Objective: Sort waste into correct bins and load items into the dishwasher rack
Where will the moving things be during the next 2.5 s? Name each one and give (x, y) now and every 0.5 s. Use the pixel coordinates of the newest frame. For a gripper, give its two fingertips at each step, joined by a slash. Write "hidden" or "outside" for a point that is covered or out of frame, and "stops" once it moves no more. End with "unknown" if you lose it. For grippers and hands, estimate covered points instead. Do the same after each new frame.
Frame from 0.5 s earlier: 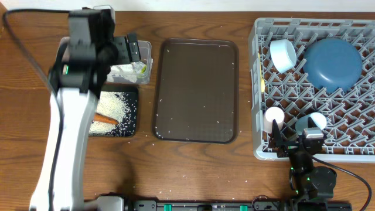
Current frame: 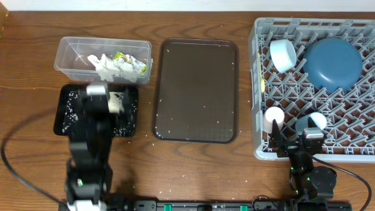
robot's left gripper: (96, 87)/(130, 88) (101, 115)/(135, 116) (102, 121)/(135, 122) stops

